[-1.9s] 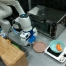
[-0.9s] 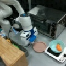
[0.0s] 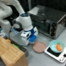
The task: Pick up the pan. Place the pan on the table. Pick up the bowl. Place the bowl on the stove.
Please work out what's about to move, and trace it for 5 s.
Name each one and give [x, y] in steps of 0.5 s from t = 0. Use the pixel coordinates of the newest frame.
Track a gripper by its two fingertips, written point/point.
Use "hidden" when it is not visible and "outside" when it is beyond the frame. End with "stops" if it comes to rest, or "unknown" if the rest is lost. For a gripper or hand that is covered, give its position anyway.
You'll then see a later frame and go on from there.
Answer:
pink pan with white handle: [39, 47] [41, 45] [43, 43] [45, 41] [47, 41] [47, 41] [47, 42] [47, 46] [49, 55] [50, 62] [50, 65]
teal bowl: [57, 46] [58, 46] [58, 47] stops
orange toy carrot: [59, 47] [59, 48] [60, 48] stops
robot gripper: [31, 43]/[32, 41] [32, 41]/[34, 39] [33, 39]/[35, 37] [35, 37]/[37, 35] [36, 36]/[38, 34] [36, 36]/[38, 34] [35, 37]/[37, 35] [34, 40]/[36, 38] [35, 51]/[37, 48] [37, 59]/[39, 57] [37, 62]/[40, 60]

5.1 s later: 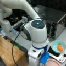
robot gripper: [38, 62]/[40, 60] [38, 63]/[40, 61] [39, 64]/[41, 61] [39, 64]/[41, 62] [39, 65]/[42, 61] [38, 65]/[43, 60] [38, 65]/[44, 59] [37, 65]/[44, 58] [37, 62]/[43, 55] [35, 52]/[42, 45] [35, 44]/[42, 37]

